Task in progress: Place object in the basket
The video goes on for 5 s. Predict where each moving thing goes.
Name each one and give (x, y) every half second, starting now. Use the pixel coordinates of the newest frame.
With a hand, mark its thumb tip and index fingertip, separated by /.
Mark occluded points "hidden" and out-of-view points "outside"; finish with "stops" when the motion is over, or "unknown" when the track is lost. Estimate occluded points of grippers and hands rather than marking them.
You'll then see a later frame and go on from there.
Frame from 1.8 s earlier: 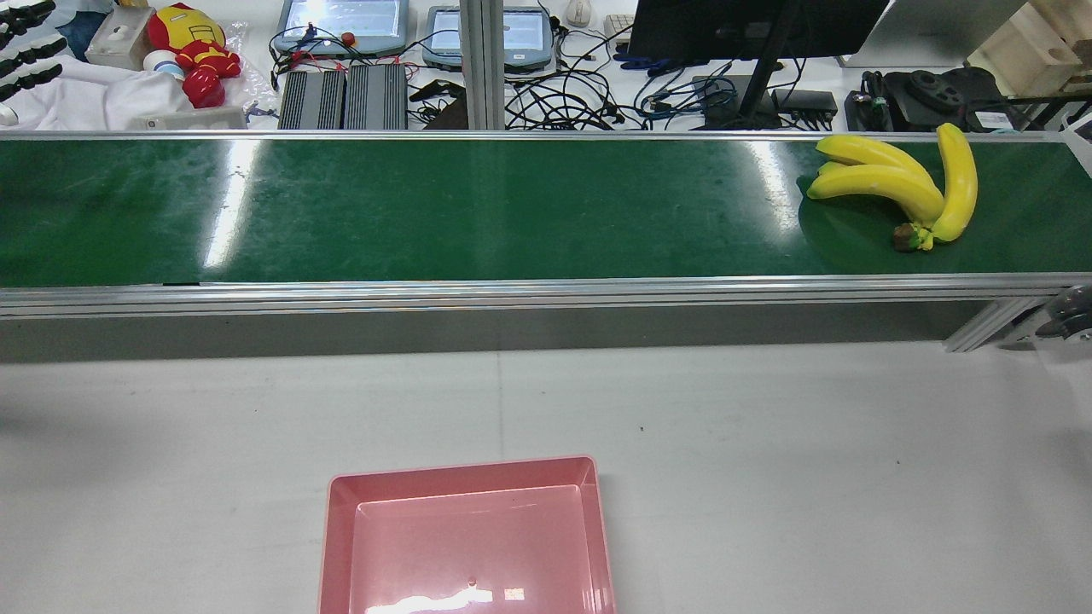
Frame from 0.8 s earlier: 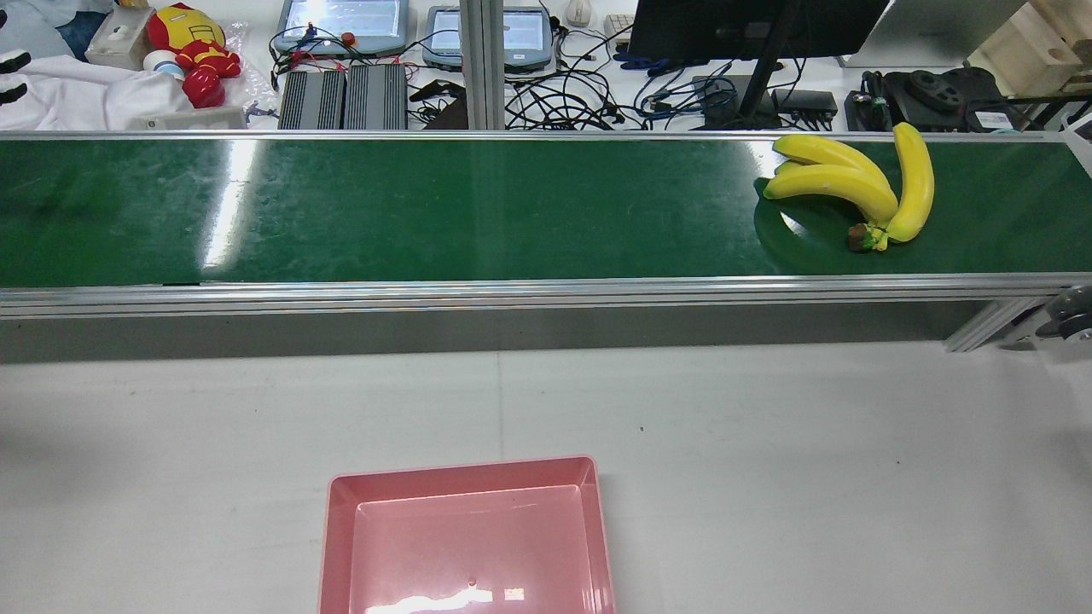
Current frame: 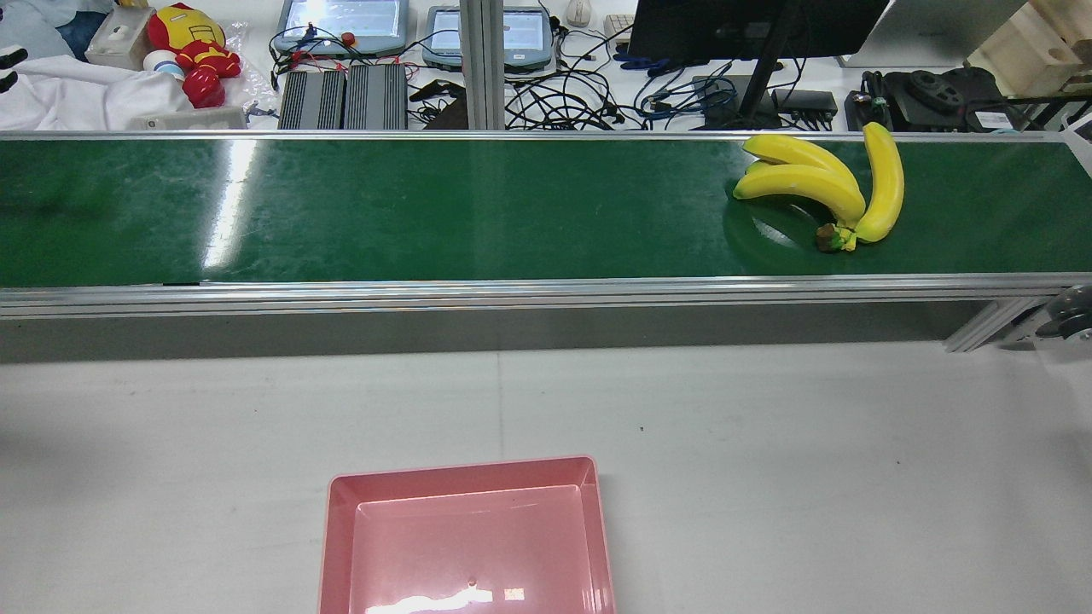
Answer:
yellow banana bunch: (828, 184) (808, 184) (788, 184) (769, 184) (750, 184) (732, 184) (714, 184) (700, 184) (674, 184) (653, 184) (634, 184)

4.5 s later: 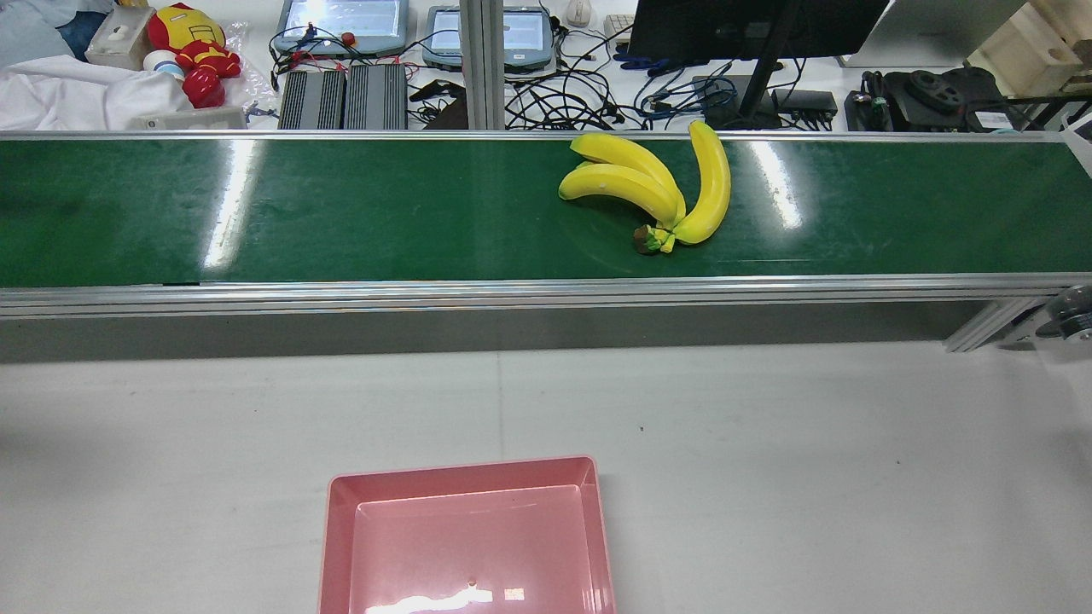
yellow banana bunch: (652, 184) (633, 184) (615, 184) (602, 184) (583, 184) (555, 184) (539, 184) (520, 184) (497, 184) (475, 184) (455, 184)
five-fingered robot hand: outside outside outside outside outside outside outside (0, 136)/(9, 9) (2, 133)/(10, 3) (22, 137)/(27, 0) (48, 145)/(50, 0)

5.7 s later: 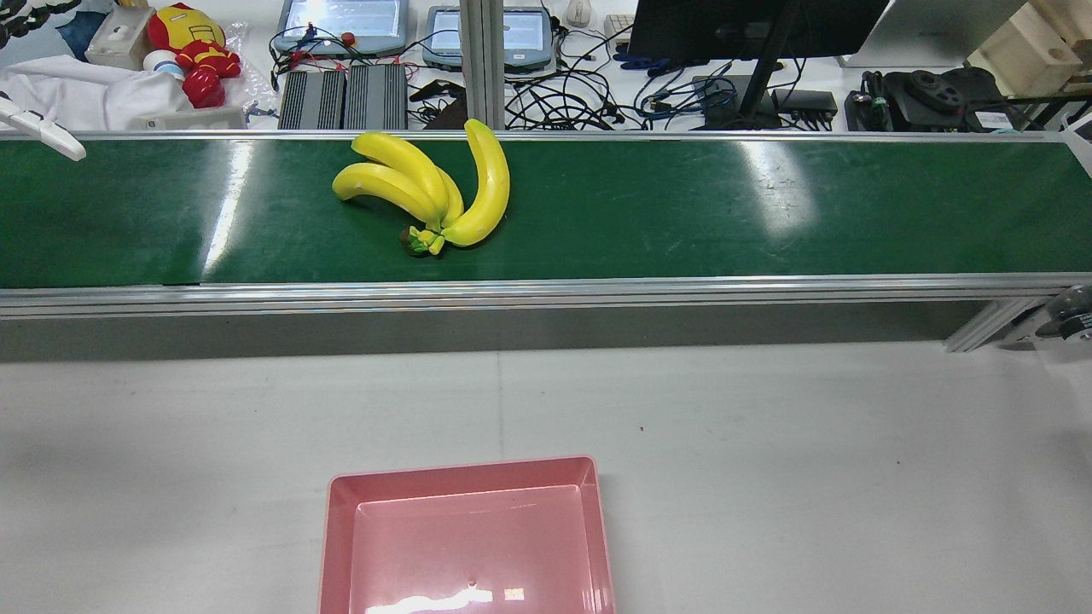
yellow banana bunch: (428, 184) (405, 184) (384, 184) (365, 184) (346, 184) (330, 185) (313, 186) (305, 196) (300, 211) (291, 212) (291, 214)
five-fingered robot hand: (82, 155)/(80, 0) (134, 178)/(143, 8) (163, 193)/(174, 20) (199, 208)/(211, 45) (235, 223)/(250, 70) (254, 235)/(277, 86) (273, 247)/(304, 101) (268, 241)/(304, 131) (253, 227)/(293, 167) (255, 210)/(290, 163) (256, 211)/(296, 161)

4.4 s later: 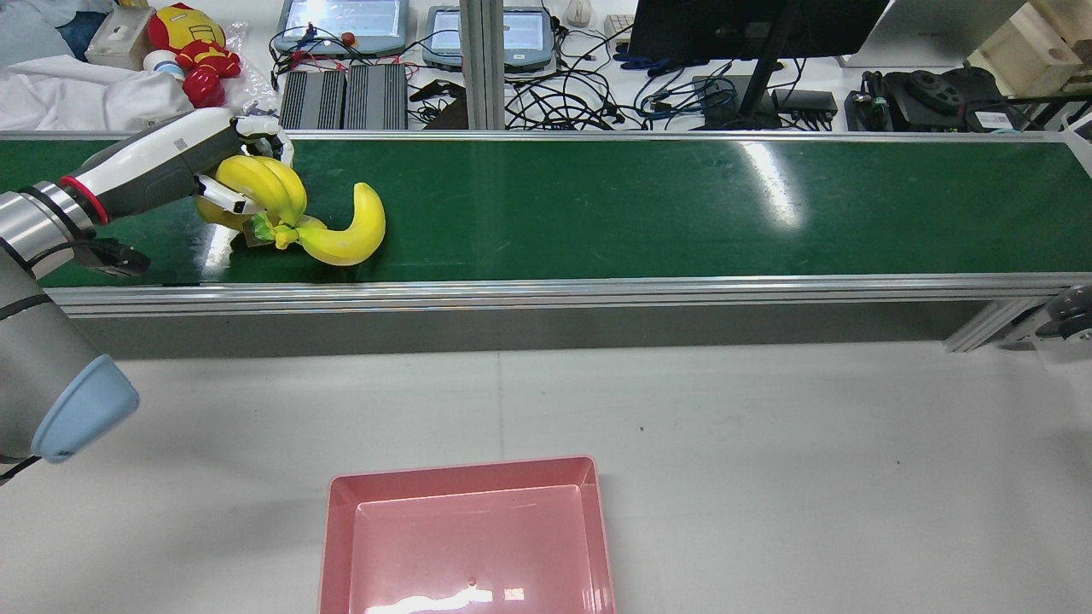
yellow banana bunch: (292, 211) (290, 213) (297, 220) (317, 325) (348, 464) (407, 578) (448, 599) (476, 587) (502, 569) stops
five-fingered robot hand: (254, 210)/(288, 164) (256, 210)/(295, 160) (254, 215)/(302, 162) (262, 323)/(328, 273) (282, 462)/(366, 415) (340, 586)/(428, 534) (387, 612)/(467, 559) (409, 612)/(489, 527) (423, 612)/(508, 478) (307, 594)/(434, 407) (208, 576)/(370, 348)

